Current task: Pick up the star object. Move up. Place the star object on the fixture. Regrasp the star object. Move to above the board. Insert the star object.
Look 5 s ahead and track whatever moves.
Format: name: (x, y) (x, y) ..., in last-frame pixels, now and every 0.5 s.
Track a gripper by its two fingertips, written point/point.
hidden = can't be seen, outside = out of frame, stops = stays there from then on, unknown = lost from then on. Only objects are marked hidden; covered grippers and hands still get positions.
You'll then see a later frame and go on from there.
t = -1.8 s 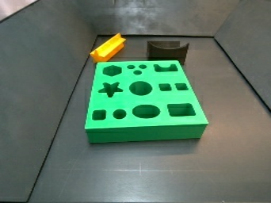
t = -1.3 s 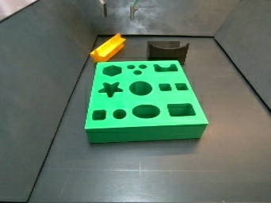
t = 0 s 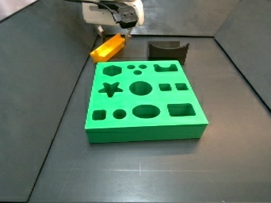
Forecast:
orange star peg: (108, 48) (108, 48) (109, 48) (109, 49) (109, 48) (109, 48) (108, 43) (107, 28) (106, 12) (109, 4) (119, 8)
gripper: (127, 45)/(106, 43) (129, 42)/(109, 40) (127, 48)/(108, 45) (123, 47)/(114, 46) (122, 46)/(114, 45) (122, 46)/(113, 45) (122, 41)/(113, 40) (122, 29)/(112, 29) (122, 14)/(111, 14) outside (130, 6)/(117, 7)

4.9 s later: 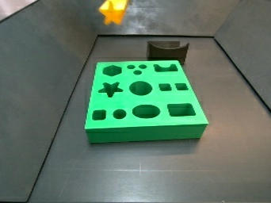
orange star peg: (116, 7) (131, 12) (147, 12) (159, 3) (168, 0) (171, 6) (170, 17) (169, 29) (169, 39) stops
gripper: (128, 4)/(115, 5) (141, 11)/(128, 12) (153, 13)/(140, 14) (162, 5)/(149, 5) (171, 3)/(159, 3) (175, 12)/(162, 12) (172, 35)/(161, 35) (172, 50)/(162, 50) (179, 51)/(156, 51) (183, 36)/(158, 36) (187, 19)/(160, 19)

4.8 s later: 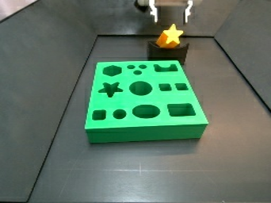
gripper: (185, 23)/(159, 23) (193, 9)/(164, 8) outside outside outside outside outside outside (191, 4)/(161, 2) (187, 26)/(159, 25) (179, 41)/(163, 41)

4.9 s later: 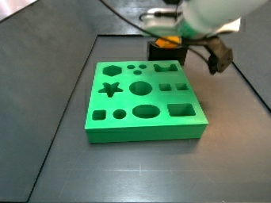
orange star peg: (169, 38) (170, 35) (169, 20) (168, 6) hidden (140, 0) (136, 0) (132, 7) (129, 19) (126, 31) (119, 42)
gripper: (184, 40)/(158, 40) (178, 36)/(165, 36) (179, 19)/(165, 19) outside outside outside outside outside outside (139, 4)/outside (124, 30)/(105, 24)

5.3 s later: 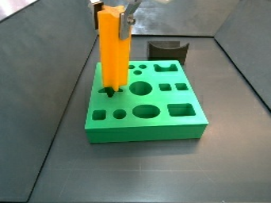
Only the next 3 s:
orange star peg: (115, 49) (108, 54) (109, 54) (110, 55) (110, 57) (110, 66) (109, 77)
gripper: (122, 36)/(105, 30) (115, 43)/(100, 36) (117, 43)/(103, 36) (117, 43)/(102, 36) (115, 46)/(101, 39) (116, 55)/(102, 48) (114, 70)/(101, 64)

